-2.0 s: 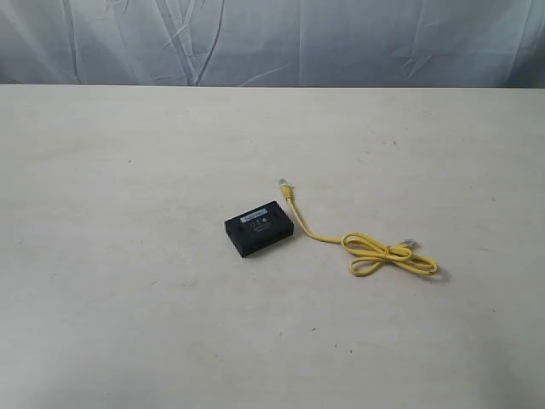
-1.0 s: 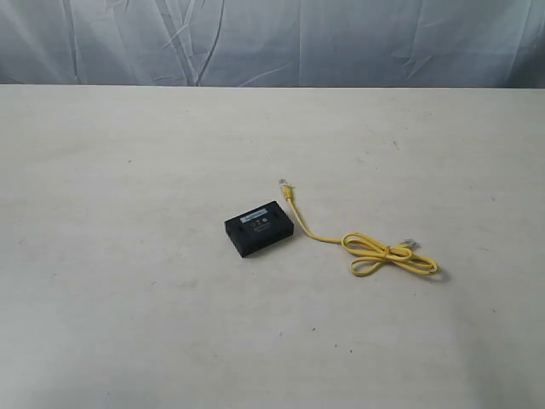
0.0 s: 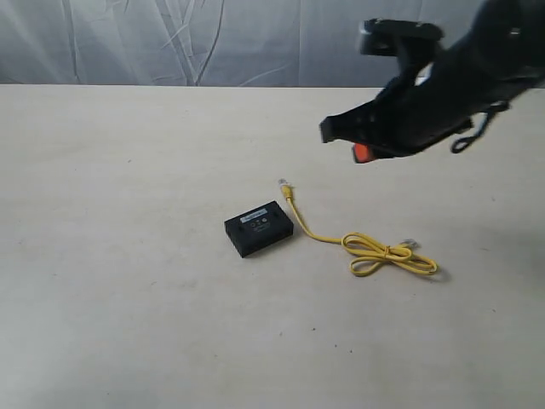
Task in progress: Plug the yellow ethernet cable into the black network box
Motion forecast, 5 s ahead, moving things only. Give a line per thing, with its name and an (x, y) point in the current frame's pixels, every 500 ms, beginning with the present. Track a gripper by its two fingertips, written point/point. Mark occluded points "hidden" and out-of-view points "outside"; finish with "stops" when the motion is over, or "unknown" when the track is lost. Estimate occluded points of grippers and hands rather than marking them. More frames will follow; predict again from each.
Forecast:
yellow ethernet cable: (372, 246) (372, 246) (372, 246) (372, 246) (389, 238) (413, 240) (437, 250) (439, 252) (433, 257) (419, 268) (405, 280)
robot's left gripper: outside outside outside outside outside outside outside outside outside (10, 116)/(10, 116) (211, 171)/(211, 171)
robot's right gripper: (353, 160)/(353, 160) (293, 185)/(293, 185) (290, 192)/(306, 187) (287, 209)/(305, 204) (293, 210)/(295, 209) (341, 201)/(344, 200) (350, 205)/(353, 204) (351, 205)/(353, 204) (346, 204)/(349, 203) (328, 221)/(330, 220) (321, 254)/(323, 253)

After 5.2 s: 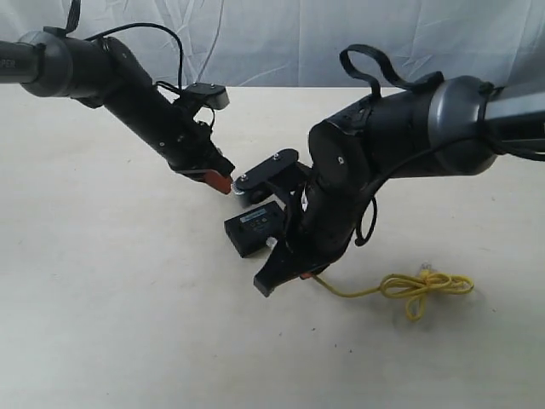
yellow ethernet cable: (399, 285) (397, 286) (394, 286) (392, 284) (395, 282) (396, 279) (395, 276) stops
robot's left gripper: (233, 191)/(233, 192) (245, 215)/(245, 215) (246, 216)/(246, 216) (246, 216)/(246, 216) (246, 218)/(246, 218) (246, 220)/(246, 220) (244, 220)/(244, 220) (205, 188)/(205, 188) (104, 122)/(105, 122) outside outside
robot's right gripper: (300, 273)/(302, 271) (294, 274)/(296, 272) (293, 275)/(295, 273) (290, 271)/(292, 270) (296, 268)/(297, 266) (295, 266)/(297, 265) (291, 263)/(293, 261) (288, 245)/(314, 228) (376, 169)/(377, 169) (494, 202)/(494, 202) outside

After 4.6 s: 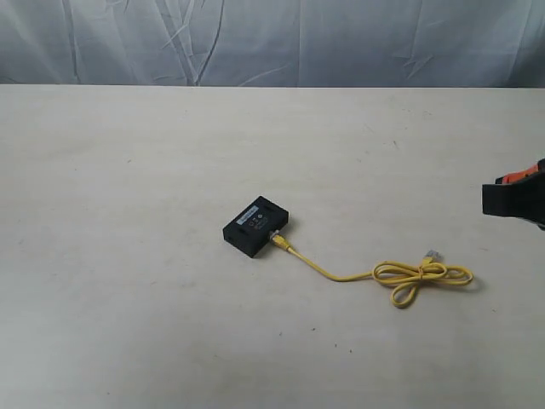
robot's right gripper: (501, 196)/(501, 196) outside outside outside stops

